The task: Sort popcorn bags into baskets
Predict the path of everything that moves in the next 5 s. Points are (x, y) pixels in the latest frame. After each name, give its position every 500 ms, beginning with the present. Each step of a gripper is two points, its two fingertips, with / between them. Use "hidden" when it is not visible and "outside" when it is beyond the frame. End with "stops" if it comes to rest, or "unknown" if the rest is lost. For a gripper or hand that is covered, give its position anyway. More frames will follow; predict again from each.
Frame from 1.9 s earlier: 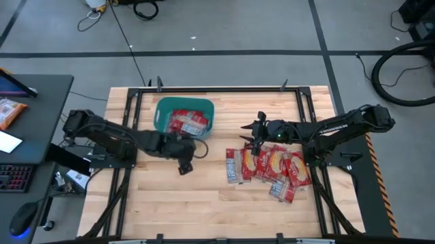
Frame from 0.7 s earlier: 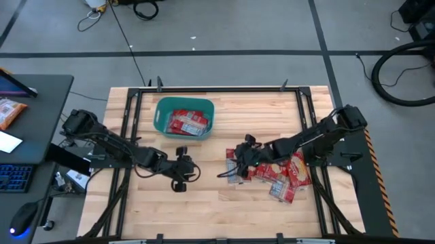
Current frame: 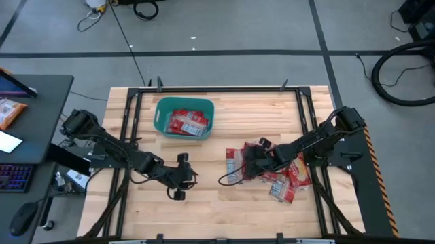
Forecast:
red popcorn bag with nutrition label: (235, 166) (220, 184) (210, 197) (210, 198) (208, 198) (207, 197) (203, 187) (196, 160) (189, 136) (187, 130) (185, 125)
red popcorn bag: (250, 163) (232, 174) (220, 182) stops
robot's left gripper: (199, 175)/(198, 183) (199, 175)/(199, 182) (200, 175)/(200, 184) (208, 188)/(206, 197) (212, 191)/(210, 199) (211, 194)/(209, 197) (202, 191)/(202, 191) (190, 168)/(190, 169) (185, 131)/(185, 131) (185, 113)/(186, 113) (188, 116)/(190, 123)
robot's right gripper: (246, 159)/(249, 152) (237, 169)/(239, 162) (216, 183)/(216, 175) (228, 171)/(228, 162) (235, 169)/(237, 161) (235, 170)/(237, 162) (236, 171)/(237, 163) (236, 169)/(237, 161) (233, 170)/(234, 162) stops

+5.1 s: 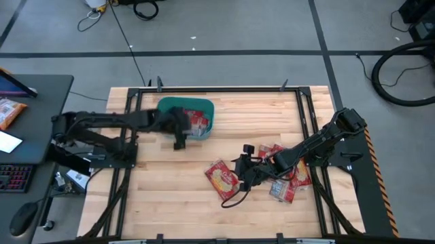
red popcorn bag: (222, 180) (222, 180) (222, 180) (208, 175) (207, 174) (208, 174) (208, 174) (205, 171) (198, 162) (187, 129) (185, 119)
robot's left gripper: (192, 127)/(193, 133) (195, 156)/(195, 163) (194, 170)/(193, 178) (193, 177)/(192, 185) (198, 183)/(196, 193) (202, 189)/(200, 200) (204, 181)/(201, 190) (203, 176)/(201, 182) (192, 171)/(192, 172) (178, 138)/(178, 138) (181, 123)/(182, 126)
robot's right gripper: (231, 170)/(232, 162) (235, 170)/(236, 163) (232, 184)/(232, 176) (215, 175)/(215, 167) (223, 170)/(223, 163) (234, 170)/(235, 162) stops

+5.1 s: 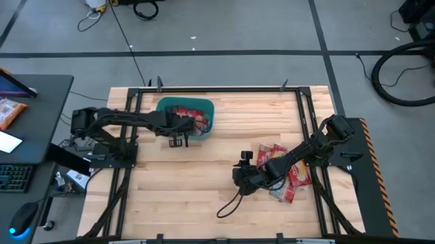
red popcorn bag: (266, 163) (266, 163) (266, 163) (237, 162) (223, 162) (223, 162) (221, 161) (200, 161) (179, 161) stops
red popcorn bag: (276, 164) (276, 164) (276, 164) (248, 165) (233, 169) stops
robot's left gripper: (178, 122)/(179, 127) (192, 125)/(193, 133) (194, 142)/(194, 151) (195, 148)/(195, 157) (198, 162)/(197, 170) (213, 168)/(213, 176) (210, 168)/(211, 176) (188, 162)/(188, 170) (185, 160)/(189, 166) (181, 160)/(185, 167) (181, 169)/(181, 171)
robot's right gripper: (233, 174)/(234, 166) (254, 174)/(255, 166) (283, 169)/(285, 162) (254, 173)/(255, 167) (235, 174)/(235, 167) (255, 169)/(257, 163) (255, 171)/(256, 165) (253, 172)/(255, 166) (251, 172)/(252, 166) stops

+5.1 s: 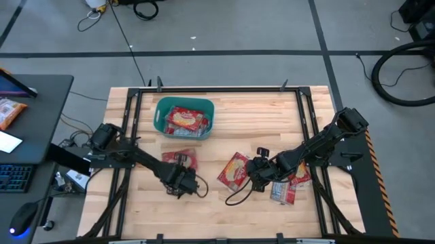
red popcorn bag: (179, 161) (181, 162) (182, 164) (184, 165) (184, 165) (183, 163) (183, 156) (182, 139) (182, 123) (181, 115) (181, 115)
robot's left gripper: (181, 173)/(181, 174) (183, 174)/(183, 175) (184, 176)/(184, 176) (184, 173)/(185, 181) (183, 171)/(183, 178) (181, 172)/(181, 173) (180, 163)/(180, 163) (179, 140)/(179, 140) (180, 119)/(180, 121) (185, 130)/(186, 136) (188, 163)/(188, 170)
robot's right gripper: (249, 173)/(250, 167) (249, 173)/(250, 167) (228, 178)/(229, 171) (225, 178)/(226, 171) (225, 179)/(225, 172) (225, 179)/(225, 172) (226, 179)/(226, 172) (225, 179)/(225, 172) (225, 179)/(225, 172) (235, 176)/(236, 169) (247, 172)/(248, 166)

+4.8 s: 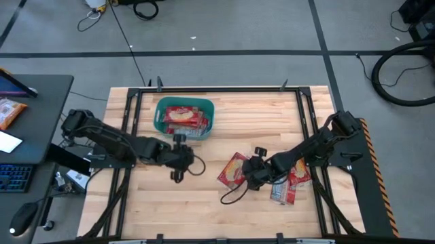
red popcorn bag: (235, 171) (230, 174) (207, 169) (208, 169) (209, 168) (209, 168) (209, 168) (208, 166) (194, 169) (195, 168) (186, 149)
robot's left gripper: (190, 153)/(190, 160) (188, 175)/(187, 182) (190, 180)/(189, 187) (194, 181)/(194, 188) (204, 179)/(205, 187) (215, 174)/(217, 185) (213, 172)/(215, 181) (208, 174)/(208, 176) (196, 176)/(196, 176) (195, 174)/(195, 175) (186, 156)/(186, 157)
robot's right gripper: (247, 171)/(248, 164) (232, 179)/(233, 172) (203, 175)/(203, 168) (223, 165)/(224, 158) (237, 162)/(239, 155) (237, 157)/(239, 151) (237, 158)/(240, 152) stops

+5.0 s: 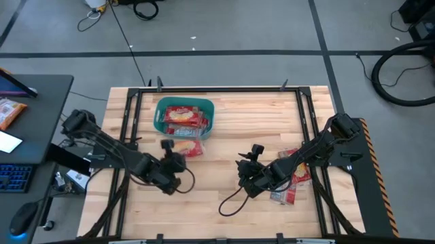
red popcorn bag: (186, 149) (174, 122) (178, 115) stops
red popcorn bag: (295, 167) (295, 167) (295, 167) (295, 167) (295, 167) (291, 172) (254, 172) (230, 169) stops
red popcorn bag with nutrition label: (284, 186) (284, 186) (284, 186) (284, 186) (284, 186) (281, 190) (263, 198) (252, 201) stops
robot's left gripper: (186, 156)/(186, 157) (174, 130)/(175, 131) (180, 119)/(180, 121) (188, 120)/(190, 126) (193, 148)/(194, 154) (191, 163)/(191, 170) (194, 171)/(193, 178) (200, 171)/(199, 178) (214, 171)/(213, 179) (226, 169)/(224, 179) (224, 169)/(221, 175)
robot's right gripper: (237, 161)/(239, 154) (235, 161)/(237, 155) (236, 161)/(239, 155) (243, 164)/(245, 157) (283, 163)/(286, 157) (296, 169)/(300, 164) (245, 178)/(246, 173) (245, 175)/(246, 170) (257, 173)/(258, 168) (264, 166)/(265, 162) (261, 165)/(263, 160)

